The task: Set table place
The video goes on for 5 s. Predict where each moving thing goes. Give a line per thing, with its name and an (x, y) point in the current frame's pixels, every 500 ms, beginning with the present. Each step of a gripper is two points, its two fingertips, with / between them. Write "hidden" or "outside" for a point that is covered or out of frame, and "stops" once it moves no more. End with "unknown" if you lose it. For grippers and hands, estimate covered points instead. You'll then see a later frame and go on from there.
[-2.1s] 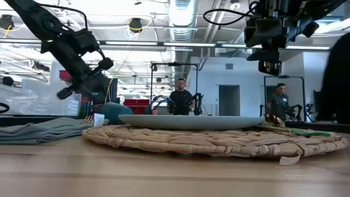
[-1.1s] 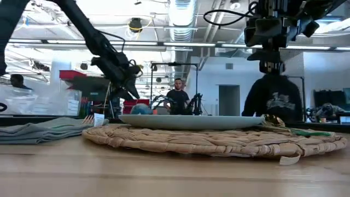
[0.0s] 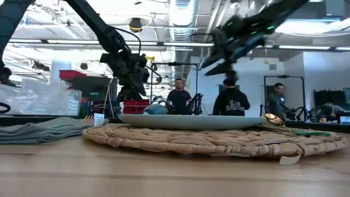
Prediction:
teal cup: (155, 113) (152, 113) (144, 113) (138, 113) (136, 112) (134, 112) (134, 112) (142, 111) (150, 111) (155, 111) (155, 111)
left gripper: (145, 96)/(141, 101) (143, 96)/(139, 101) (132, 103)/(129, 104) (126, 107)/(123, 106) (126, 107)/(122, 107) (121, 108)/(117, 108) (122, 110)/(116, 111) (140, 105)/(129, 109) (144, 91)/(135, 94) (137, 78)/(133, 79) (139, 80)/(135, 83)
right gripper: (201, 67)/(205, 75) (180, 86)/(179, 93) (176, 85)/(177, 91) (181, 80)/(185, 86) (185, 79)/(187, 86) (185, 78)/(187, 85) (170, 73)/(172, 80) (165, 74)/(167, 81) (171, 77)/(174, 84) (176, 79)/(179, 84) (176, 79)/(178, 84)

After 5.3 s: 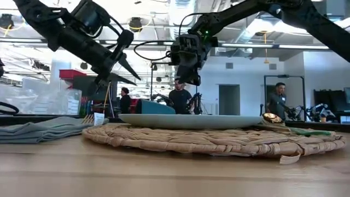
teal cup: (155, 111) (160, 111) (167, 111) (173, 97) (179, 91) (190, 102) (199, 106) (200, 107) (202, 107) (204, 108) (206, 109)
left gripper: (141, 80)/(137, 85) (152, 91)/(145, 99) (169, 99)/(160, 107) (177, 85)/(168, 90) (185, 80)/(177, 80) (194, 95)/(191, 91) (202, 99)/(199, 95) (204, 98)/(201, 95) (206, 97)/(203, 96) (210, 95)/(206, 95) (214, 92)/(211, 92)
right gripper: (176, 78)/(178, 84) (177, 77)/(179, 84) (179, 76)/(180, 84) (213, 39)/(215, 43) (244, 8)/(246, 10) (255, 6)/(257, 8) (259, 6)/(262, 9) stops

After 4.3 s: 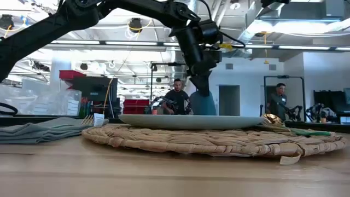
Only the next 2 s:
left gripper: (208, 97)/(203, 96) (212, 93)/(209, 93) (217, 90)/(214, 90) (203, 15)/(201, 14) (146, 25)/(143, 24)
right gripper: (261, 5)/(263, 8) (261, 5)/(263, 8) (261, 5)/(263, 8) outside (299, 22)/(308, 33)

